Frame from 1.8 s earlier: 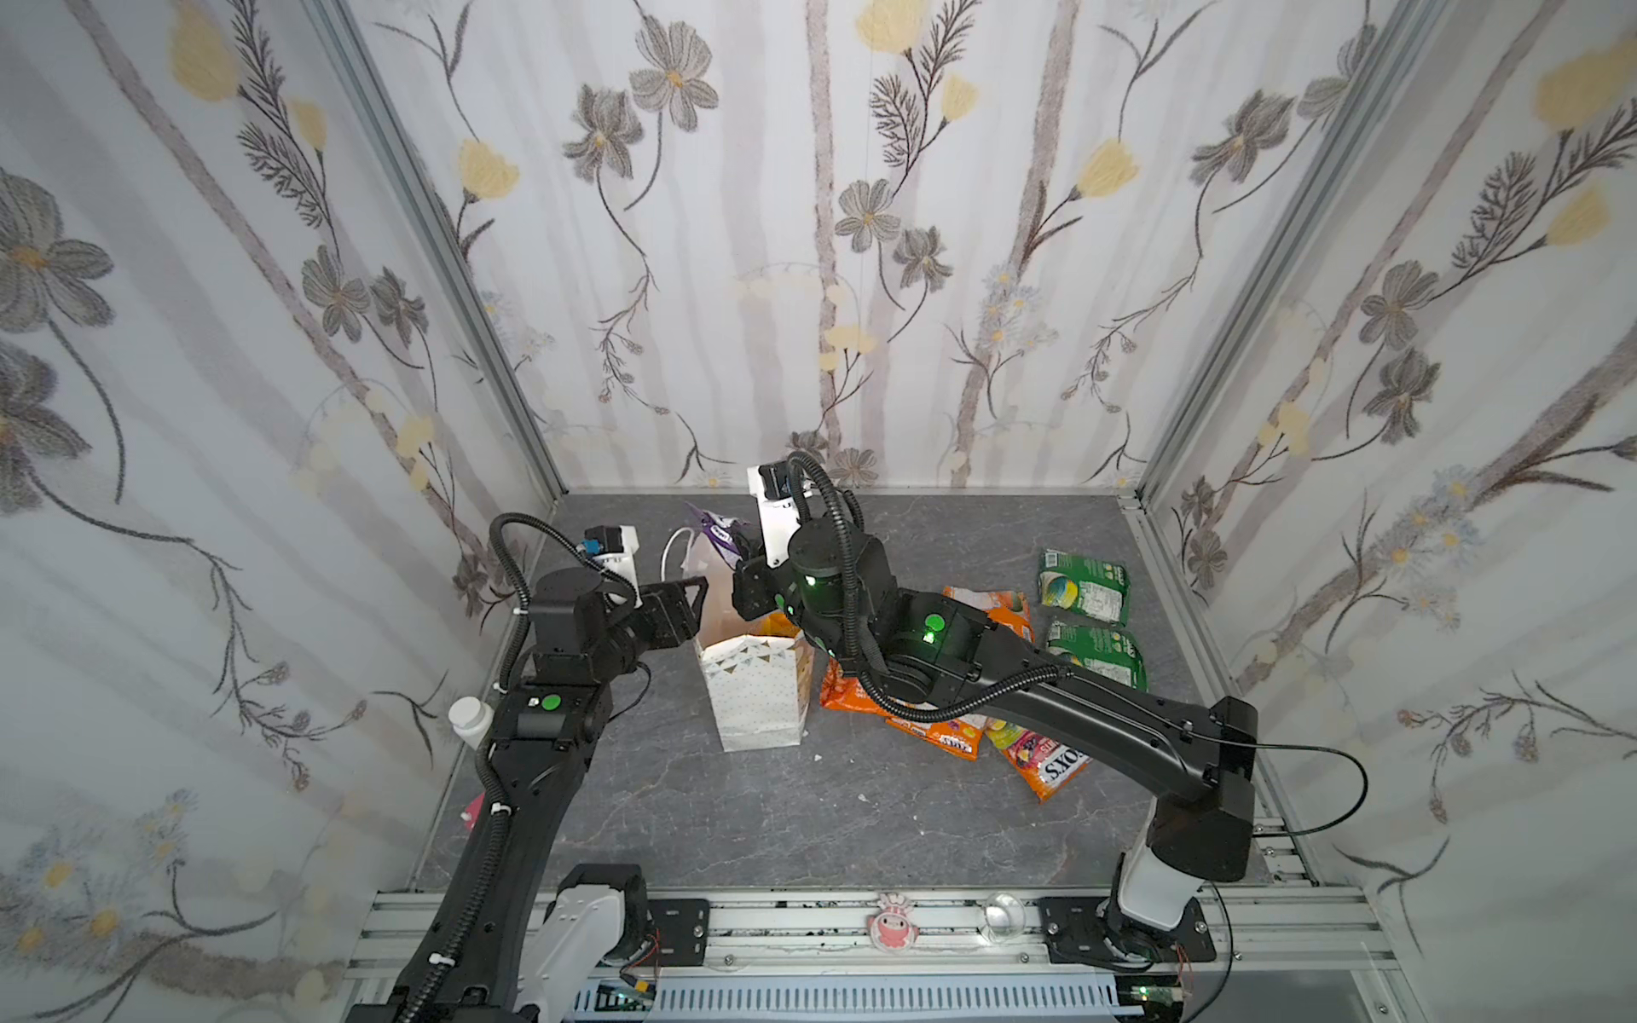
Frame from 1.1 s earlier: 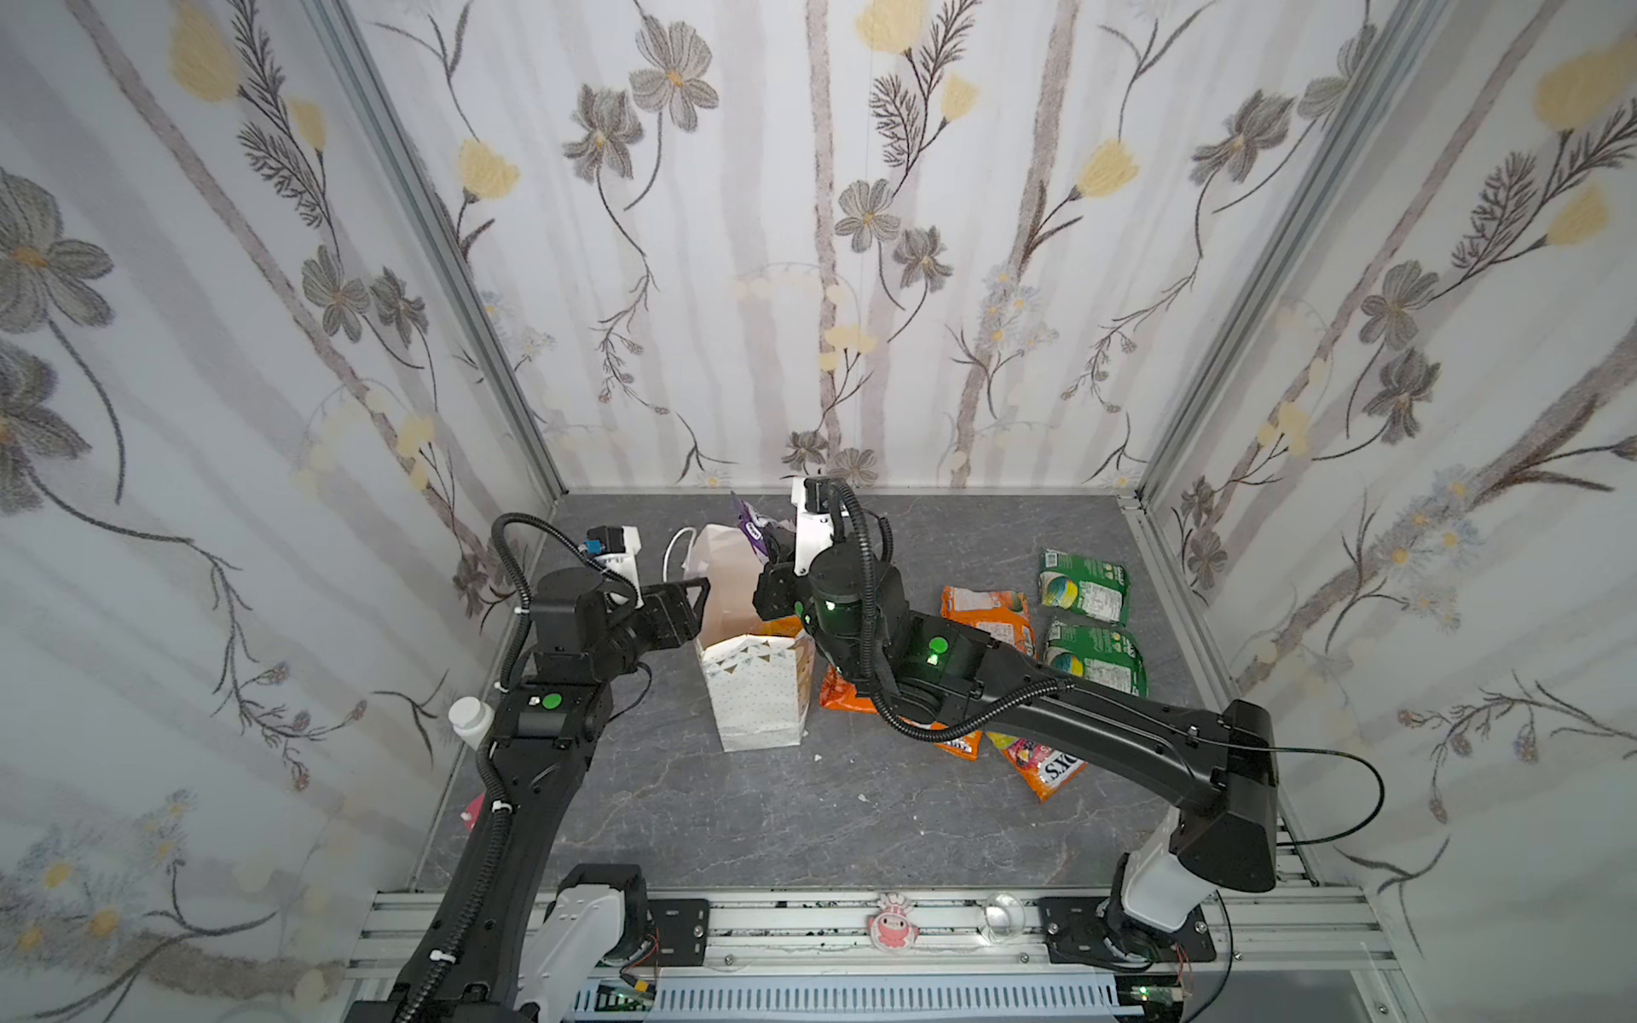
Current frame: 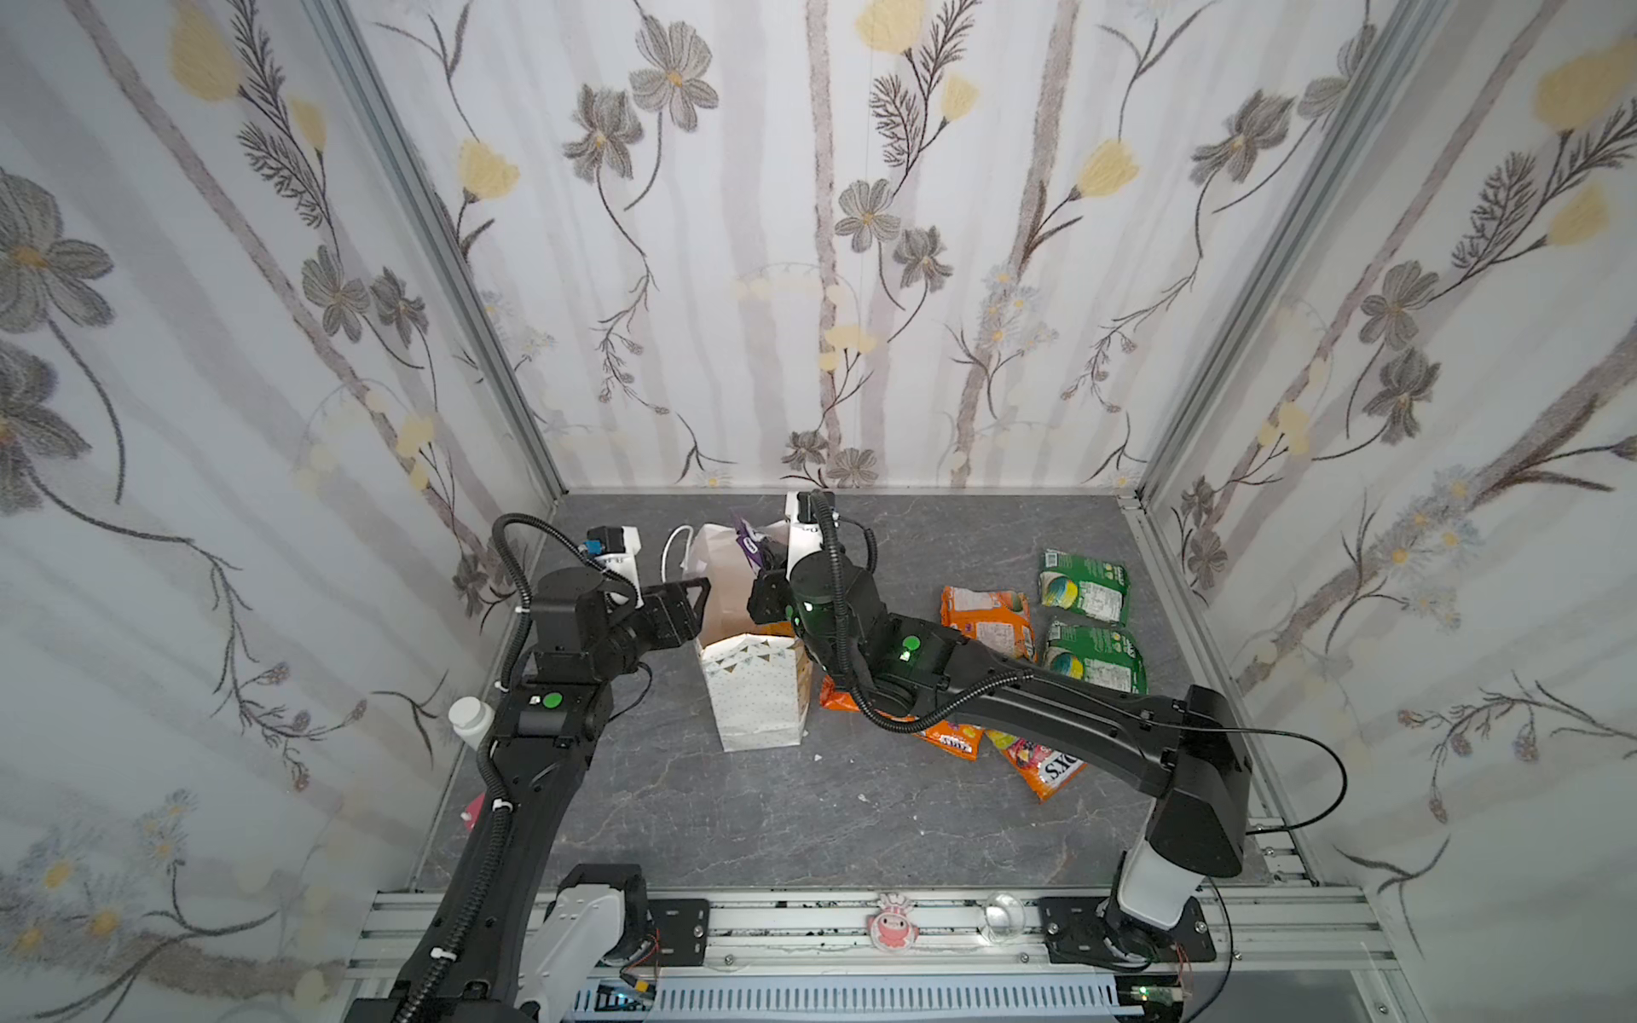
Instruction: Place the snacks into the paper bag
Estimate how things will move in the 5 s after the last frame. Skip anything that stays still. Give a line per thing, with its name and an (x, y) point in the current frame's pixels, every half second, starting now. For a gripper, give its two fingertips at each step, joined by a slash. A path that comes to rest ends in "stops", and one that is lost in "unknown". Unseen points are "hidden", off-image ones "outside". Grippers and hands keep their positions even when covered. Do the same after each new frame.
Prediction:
purple snack packet: (760, 555) (762, 557) (768, 596) (774, 608) stops
robot's right gripper: (762, 544)/(763, 544) (756, 547)/(766, 546) (748, 540)/(769, 538) (770, 515)/(800, 509) (818, 559)/(850, 548) (834, 570)/(871, 556) (907, 600)/(948, 591) (960, 632)/(1000, 632) (974, 728)/(1009, 734) (961, 742)/(994, 749) (962, 744)/(996, 751)

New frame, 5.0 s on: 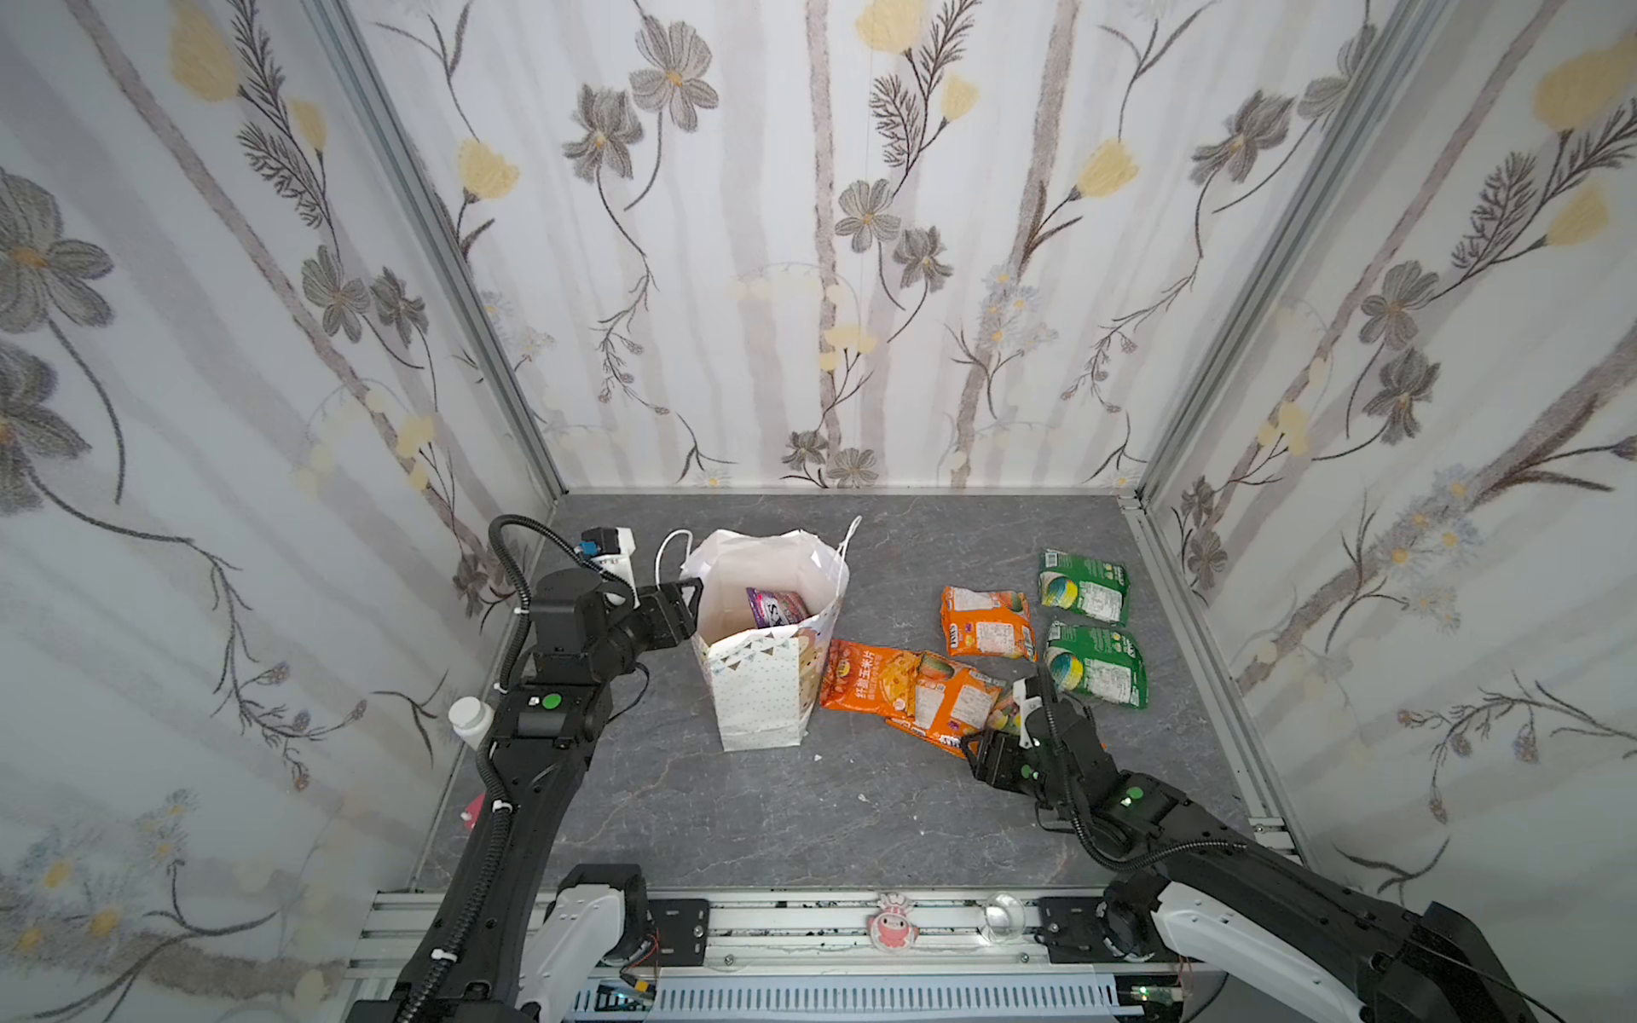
orange Fox's candy packet: (946, 703) (946, 703) (945, 703) (944, 703) (942, 702) (946, 701) (958, 692) (963, 674) (943, 642) (870, 596) (787, 573)
small orange chip packet: (870, 680) (870, 680) (870, 680) (870, 680) (870, 679) (870, 678) (874, 658) (877, 641) stops
robot's right gripper: (962, 744)/(996, 751) (956, 744)/(987, 752) (950, 747)/(978, 754) (951, 746)/(978, 753) (957, 750)/(963, 752) (961, 748)/(962, 748) (967, 729)/(967, 729) (975, 674)/(975, 674) (967, 645)/(968, 645) (901, 600)/(901, 599) (811, 565)/(811, 564)

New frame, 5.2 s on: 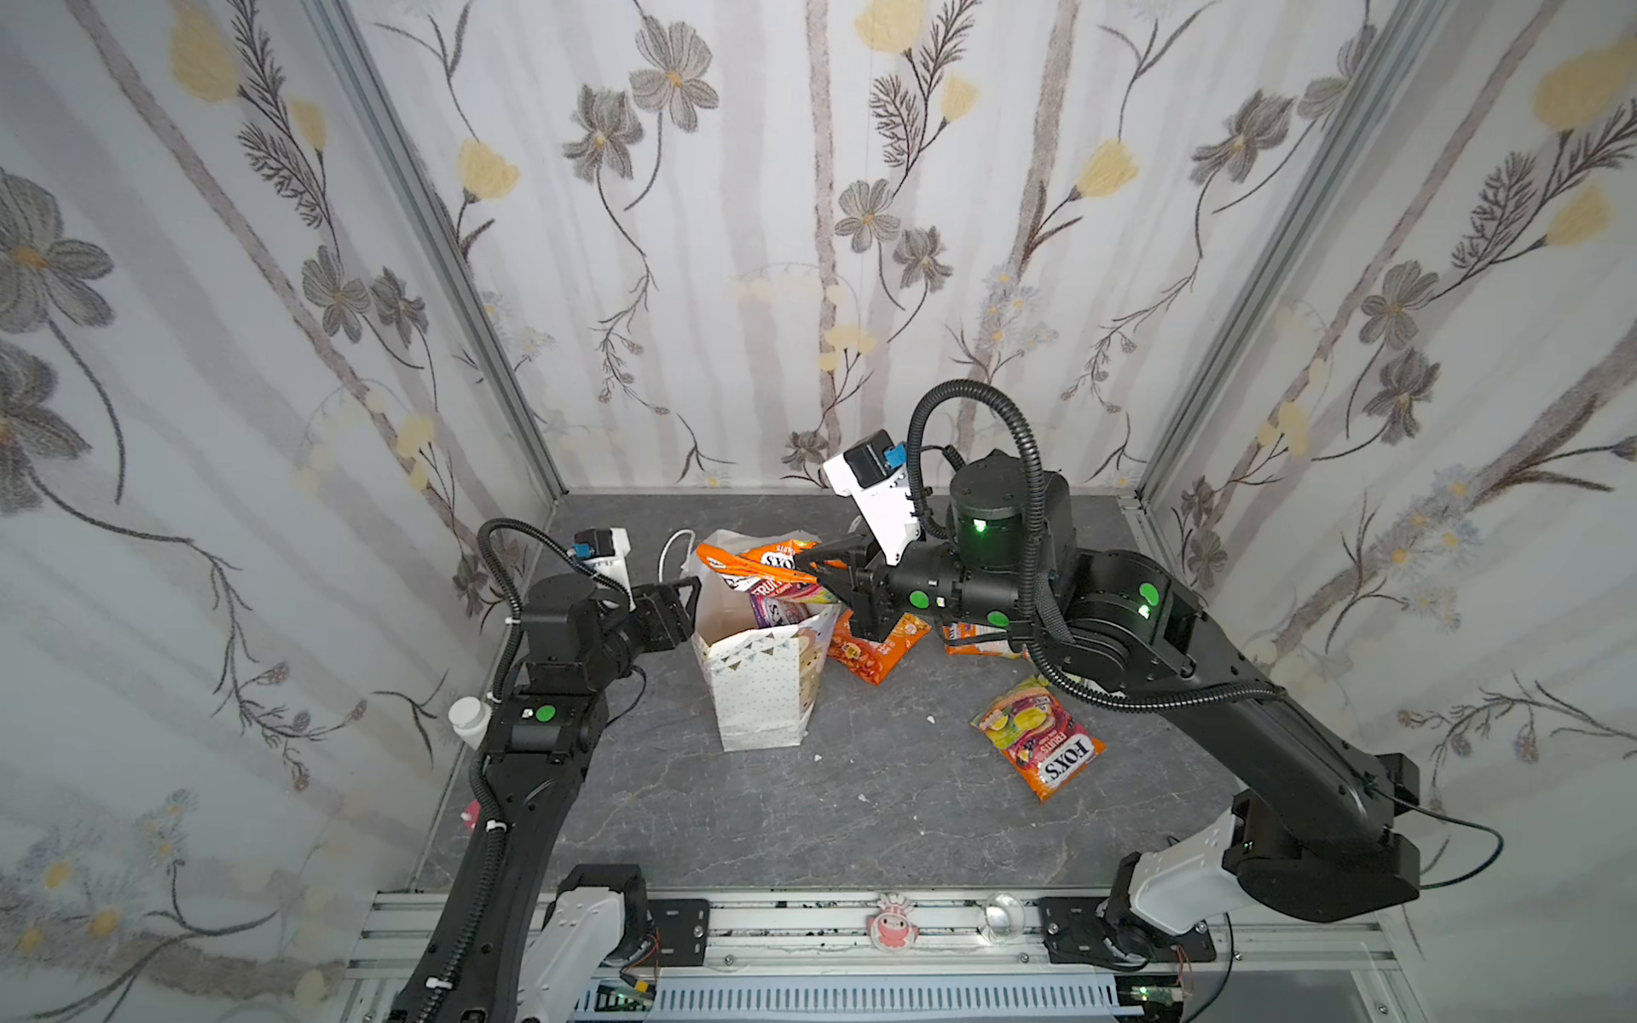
orange Fox's candy packet: (762, 568) (742, 560) (759, 570) (744, 606) (754, 622) (754, 624) (764, 625) (784, 627) (782, 625) (775, 620) (749, 609)
robot's right gripper: (797, 560)/(798, 559) (767, 555)/(767, 555) (763, 567)/(764, 566) (755, 588)/(755, 587) (762, 616)/(762, 615) (752, 616)/(754, 614) (738, 606)/(751, 584) (747, 572)/(761, 554) (825, 597)/(854, 573) (841, 585)/(874, 568) (790, 536)/(791, 535)

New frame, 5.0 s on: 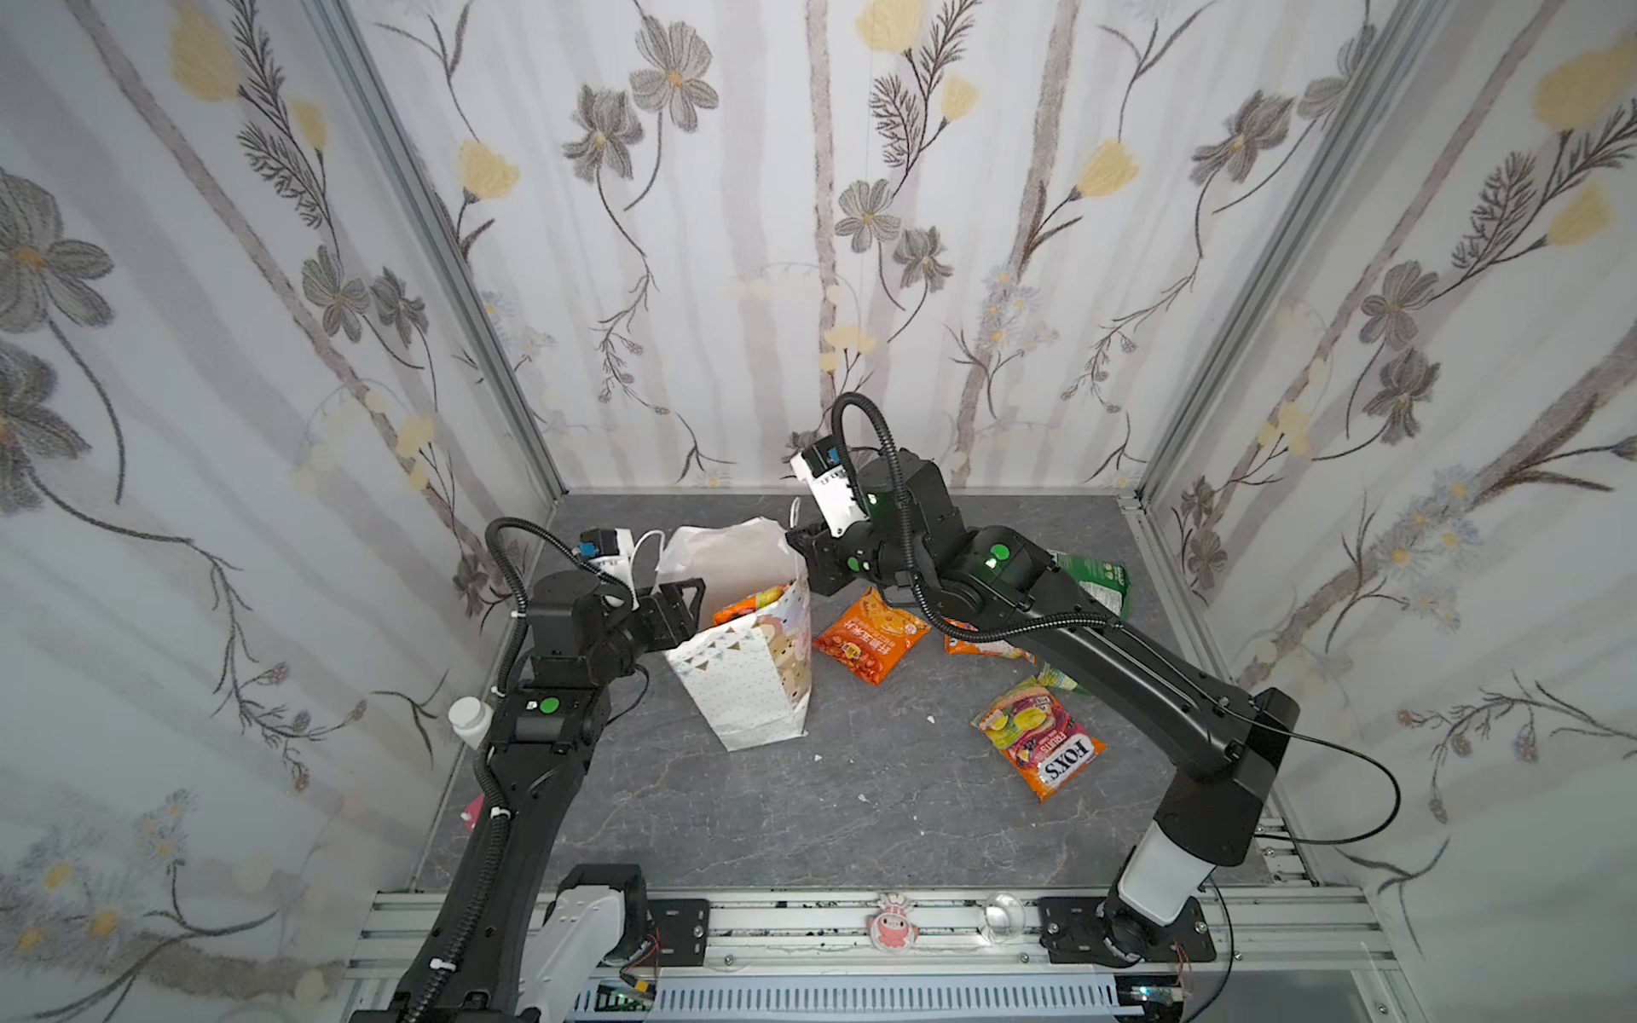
multicoloured Fox's candy packet: (1039, 737) (1039, 737) (1039, 737) (1039, 737) (1039, 737) (1039, 737) (1036, 737) (1013, 732) (971, 733) stops
robot's right gripper: (790, 536)/(791, 535) (828, 571)/(829, 571) (827, 575)/(841, 567) (872, 609)/(901, 593) (952, 680)/(988, 673) (976, 725)/(1019, 721) (995, 735)/(1038, 737) (981, 730)/(1019, 735) (927, 712)/(958, 713) (993, 731)/(1022, 743) (991, 741)/(1016, 752)

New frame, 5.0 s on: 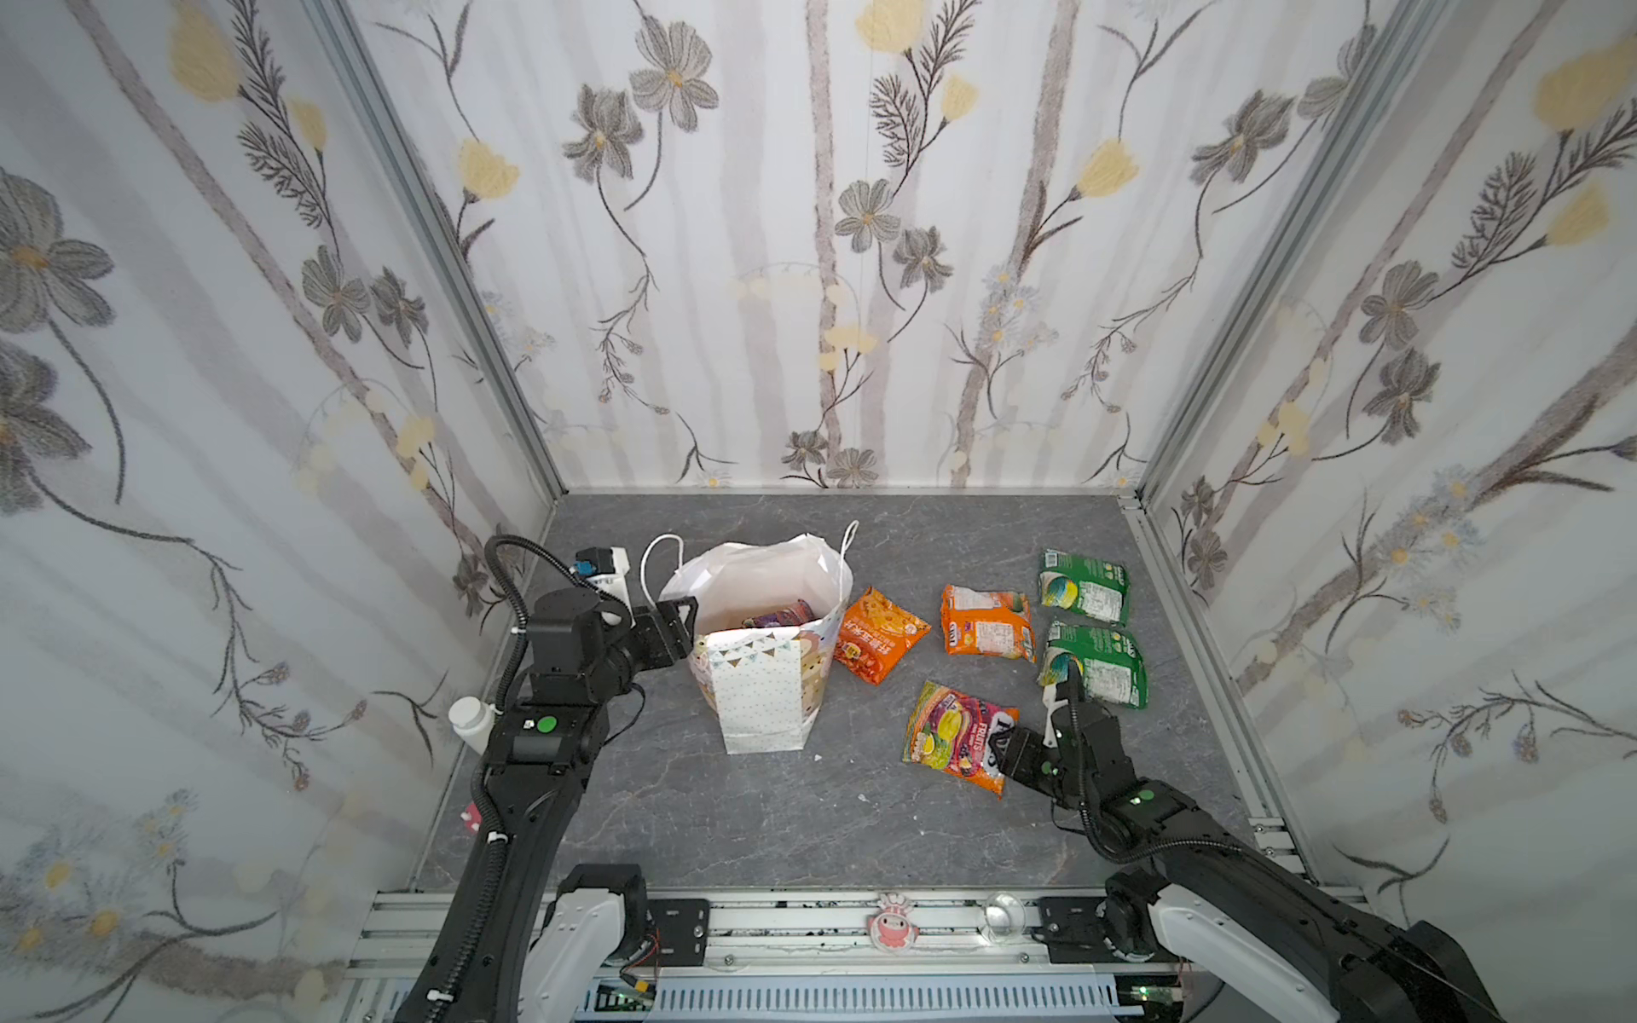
multicoloured Fox's candy packet: (962, 734) (962, 734) (962, 734) (966, 712) (960, 670) (917, 626) (862, 586) (804, 547) (790, 547) (780, 566) (761, 588)
robot's right gripper: (991, 741)/(1015, 753) (990, 742)/(1004, 748) (996, 740)/(997, 740) (991, 707)/(991, 707) (977, 664)/(978, 664) (951, 612)/(951, 612) (890, 578)/(891, 578) (825, 520)/(825, 519) (796, 526)/(797, 526) (788, 545)/(789, 544) (764, 574)/(764, 573)

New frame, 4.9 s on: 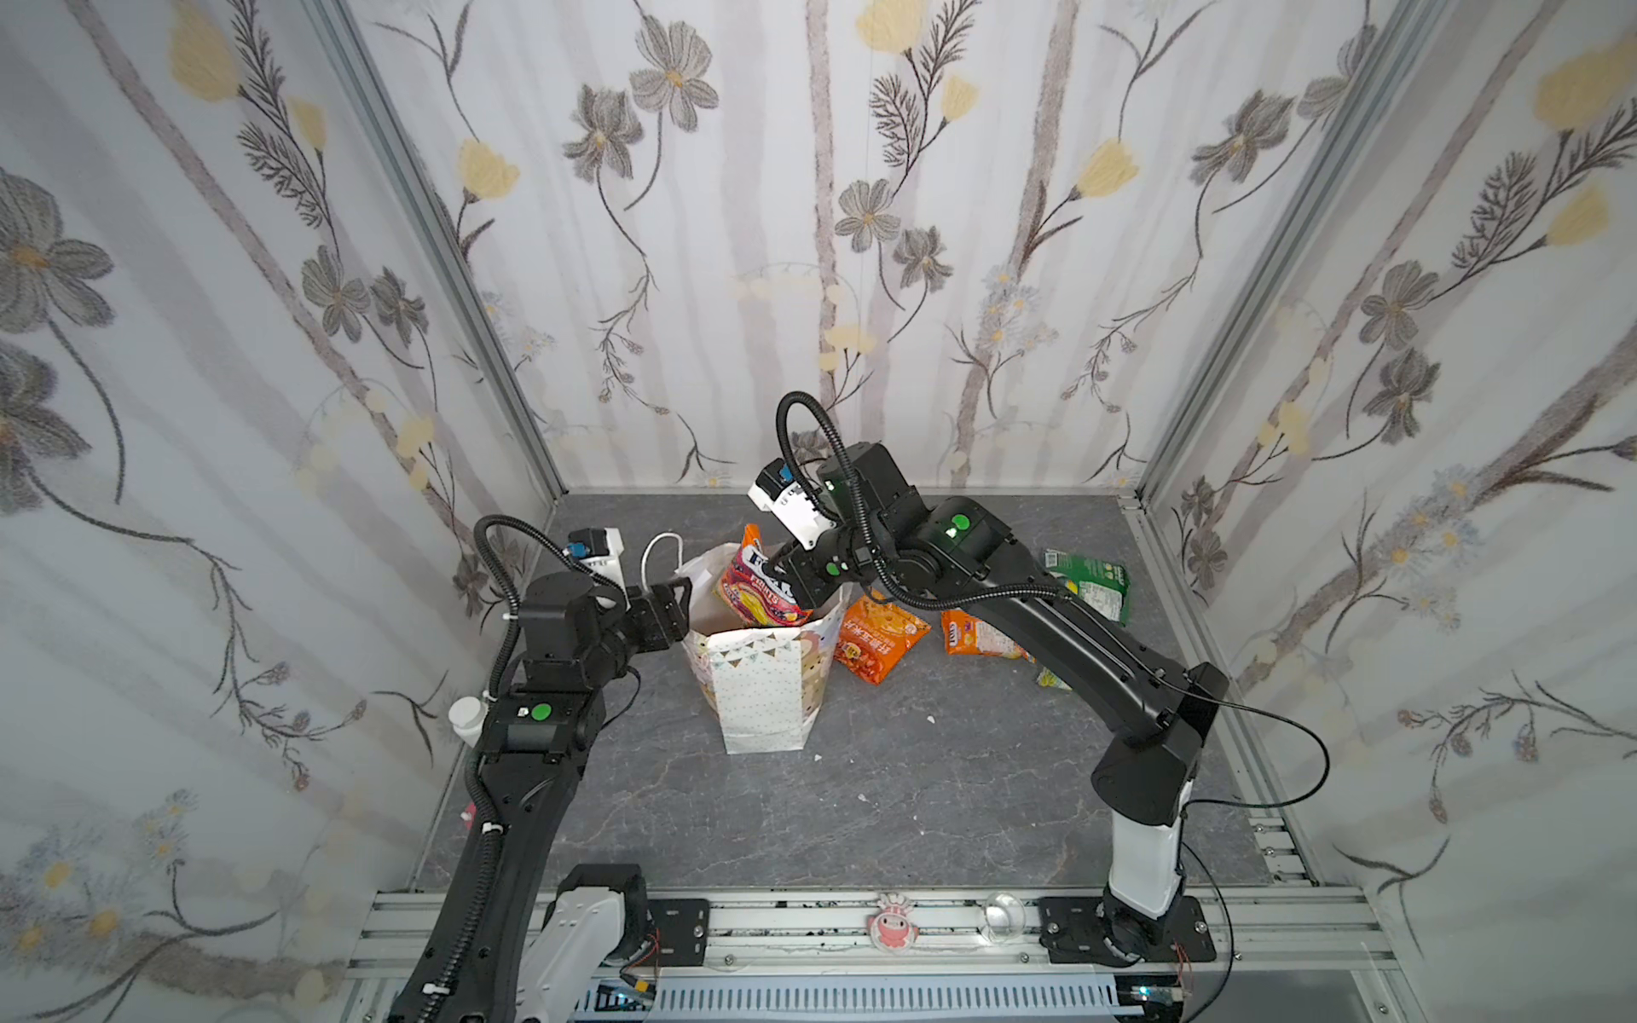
white paper bag: (762, 642) (762, 642) (762, 642) (762, 642) (761, 642) (758, 642) (761, 644) (787, 649) stops
multicoloured Fox's candy packet: (762, 586) (749, 601) (755, 596) (759, 592) (760, 591) (762, 591) (764, 597) (785, 611) (794, 620) stops
robot's left gripper: (640, 590)/(686, 582) (640, 590)/(687, 582) (640, 590)/(687, 583) (640, 590)/(687, 583) (640, 590)/(686, 582) (581, 532)/(637, 519) (722, 526)/(775, 530) (752, 556)/(804, 563) (783, 590)/(823, 598) (756, 537)/(808, 544) (620, 535)/(698, 530)
robot's right gripper: (768, 570)/(768, 569) (747, 587)/(748, 586) (744, 582)/(760, 569) (760, 563)/(768, 556) (763, 555)/(771, 549) (822, 601)/(858, 584) (836, 569)/(838, 569) (853, 575)/(854, 575) stops

